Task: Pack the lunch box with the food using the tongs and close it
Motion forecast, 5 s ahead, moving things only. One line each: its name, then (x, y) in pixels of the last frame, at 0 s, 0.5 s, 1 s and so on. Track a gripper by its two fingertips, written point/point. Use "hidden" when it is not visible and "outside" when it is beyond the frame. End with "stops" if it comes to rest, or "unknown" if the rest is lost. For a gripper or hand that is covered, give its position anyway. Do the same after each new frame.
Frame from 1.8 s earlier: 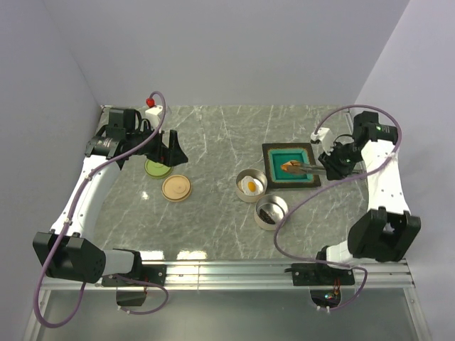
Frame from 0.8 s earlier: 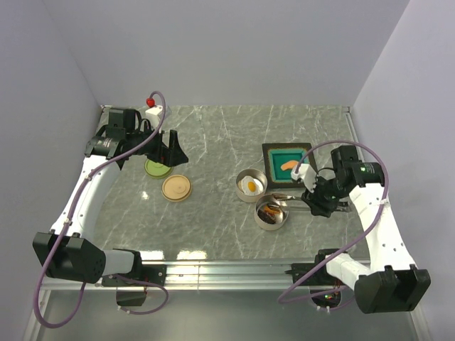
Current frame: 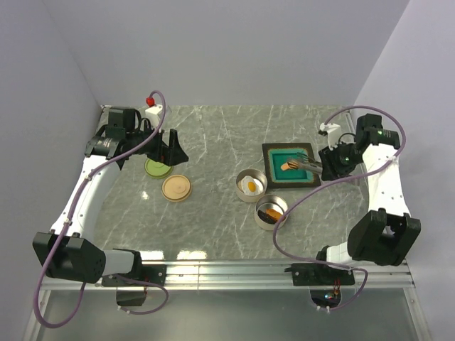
metal tongs: (321, 168) (324, 166) (321, 163) (317, 165) (317, 165) (319, 163) (320, 172) (312, 195) (308, 204) (307, 189) (307, 161)
salmon slice: (290, 165) (290, 165) (290, 165) (288, 165) (288, 164) (288, 163) (284, 169) (275, 192) (274, 210) stops
robot's right gripper: (323, 178)/(331, 173) (328, 176)/(335, 166) (324, 172)/(330, 162) (321, 174)/(325, 167) (322, 174)/(325, 168) (324, 169)/(326, 164) (325, 177)/(327, 171) (318, 202)/(320, 195) (312, 214)/(315, 206) (308, 205)/(311, 196) (307, 165)/(312, 161)

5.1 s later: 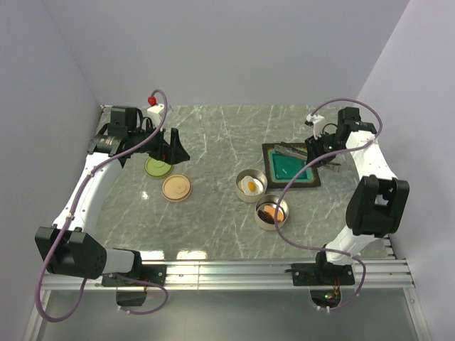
metal tongs: (306, 156) (304, 161) (302, 167) stops
tan round lid: (176, 188) (176, 188) (176, 188) (176, 188) (176, 188) (176, 188) (176, 188) (177, 187) (186, 186) (199, 193) (203, 203)
robot's left gripper: (173, 150)/(190, 157) (173, 150)/(190, 157) (173, 151)/(190, 158) (171, 153)/(189, 160) (165, 159)/(183, 166) (157, 174)/(169, 178) (158, 184)/(165, 186) (161, 186)/(165, 187) (175, 187)/(175, 187) (198, 188)/(198, 188) (205, 201)/(205, 201)
robot's right gripper: (307, 165)/(313, 161) (305, 172)/(312, 167) (299, 182)/(311, 174) (298, 183)/(312, 174) (300, 172)/(315, 163) (303, 151)/(321, 141) (308, 141)/(331, 127) (296, 161)/(314, 145) (281, 177)/(294, 152) (237, 193)/(239, 177) (221, 198)/(222, 188)

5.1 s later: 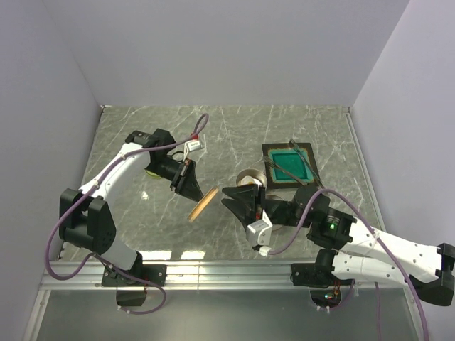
tan round lid: (203, 205) (204, 209) (205, 211) (215, 202) (233, 181) (265, 198) (273, 204) (264, 187) (255, 178) (252, 178) (251, 179)
robot's left gripper: (205, 201)/(205, 201) (207, 204)/(207, 204) (208, 206)/(208, 206) (207, 205)/(207, 206) (185, 160)/(194, 169) (181, 143)/(193, 153) (188, 149)/(201, 161) (189, 153)/(201, 164) (194, 153)/(207, 163) (204, 157)/(215, 166) (233, 164)/(238, 168)
robot's right gripper: (221, 199)/(221, 190) (216, 201)/(216, 193) (215, 199)/(215, 196) (216, 199)/(216, 199) (246, 168)/(246, 168) (285, 189)/(285, 189) (287, 198)/(287, 198) (277, 178)/(277, 178) (269, 172)/(269, 172) (267, 174)/(267, 174) (265, 176)/(265, 176)

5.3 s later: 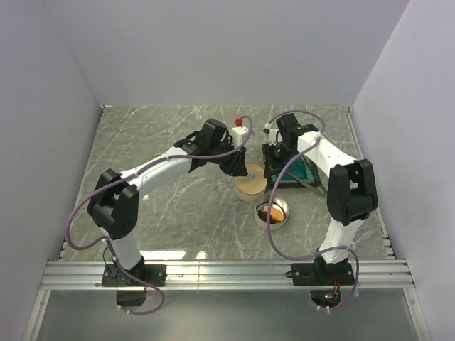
robot's left gripper: (245, 172)/(247, 174) (252, 171)/(253, 172) (251, 177)/(251, 177) (252, 179)/(252, 179) (252, 181)/(252, 181) (251, 181)/(252, 181) (246, 177)/(248, 177) (238, 168)/(243, 170) (243, 177)/(246, 178) stops
robot's right gripper: (265, 177)/(265, 177) (265, 177)/(265, 177) (265, 177)/(266, 177) (263, 169)/(268, 168) (258, 166)/(262, 165) (259, 172)/(260, 172) (260, 173)/(260, 173) (259, 174)/(259, 174) (259, 174)/(259, 174) (259, 175)/(259, 175) (255, 176)/(258, 175)

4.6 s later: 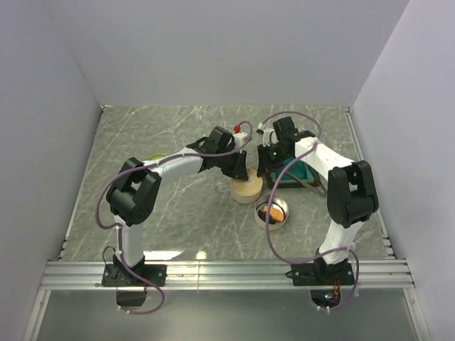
green round lid: (159, 166) (159, 166) (159, 166) (159, 166) (159, 166) (159, 166) (159, 166) (166, 153) (203, 149) (224, 169) (226, 177)
robot's left gripper: (244, 179)/(247, 180) (242, 178)/(247, 180) (224, 161)/(235, 165) (164, 157)/(178, 166) (155, 166)/(163, 176) (159, 167)/(164, 175) (164, 171)/(164, 172) (170, 163)/(171, 163) (204, 154)/(204, 155) (220, 172)/(220, 172) (222, 179)/(222, 179)
robot's right gripper: (258, 176)/(259, 176) (255, 176)/(258, 175) (253, 177)/(262, 175) (257, 157)/(271, 153) (269, 159)/(284, 157) (278, 160)/(291, 160) (282, 159)/(294, 160) (281, 159)/(293, 159) (283, 157)/(294, 144) (249, 170)/(254, 155) (234, 175)/(235, 166)

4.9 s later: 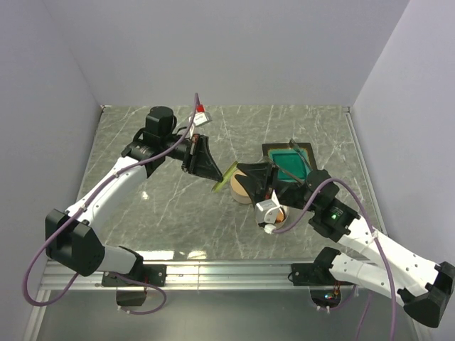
green round lid: (225, 176) (227, 180) (227, 183) (244, 171) (265, 196) (271, 202) (273, 206) stops
robot's left gripper: (222, 178)/(222, 178) (225, 182)/(225, 182) (227, 181)/(225, 183) (209, 146)/(217, 156) (197, 143)/(209, 158) (199, 149)/(211, 162) (199, 151)/(211, 163) stops
robot's right gripper: (234, 175)/(236, 165) (233, 175)/(233, 172) (234, 176)/(234, 176) (255, 156)/(255, 156) (276, 183)/(276, 183) (283, 195)/(283, 195) (286, 196)/(286, 196) (285, 198)/(285, 198) (282, 200)/(287, 197) (280, 197)/(292, 191) (270, 201)/(280, 189)

